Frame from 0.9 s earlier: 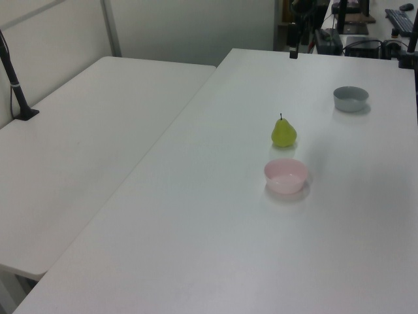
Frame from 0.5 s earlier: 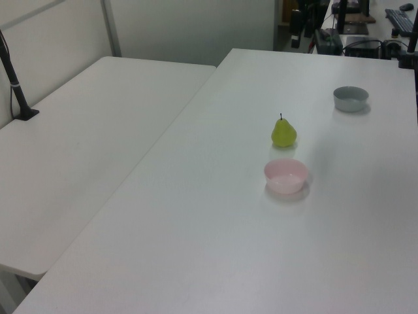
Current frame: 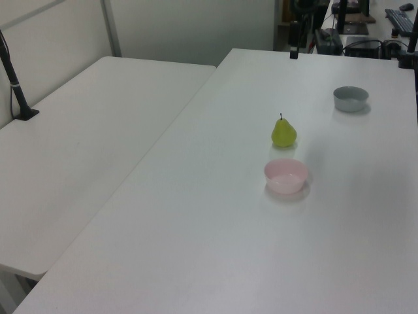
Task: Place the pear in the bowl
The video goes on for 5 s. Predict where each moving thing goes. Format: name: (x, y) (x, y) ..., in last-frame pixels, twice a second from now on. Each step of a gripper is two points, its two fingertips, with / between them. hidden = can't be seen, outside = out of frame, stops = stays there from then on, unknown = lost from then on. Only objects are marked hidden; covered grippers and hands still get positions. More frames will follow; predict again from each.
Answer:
green pear: (284, 133) (284, 133) (284, 133) (283, 133) (284, 123) (286, 90) (282, 115) (281, 141) (285, 161) (287, 170) (289, 171)
gripper: (302, 49)/(294, 60) (284, 97)/(281, 112) (290, 120)/(291, 137) (286, 126)/(288, 141) (285, 123)/(286, 136) (291, 82)/(291, 94) (281, 112)/(283, 126) (284, 134)/(289, 149) (284, 157)/(289, 172) (285, 156)/(291, 176) (281, 143)/(285, 163)

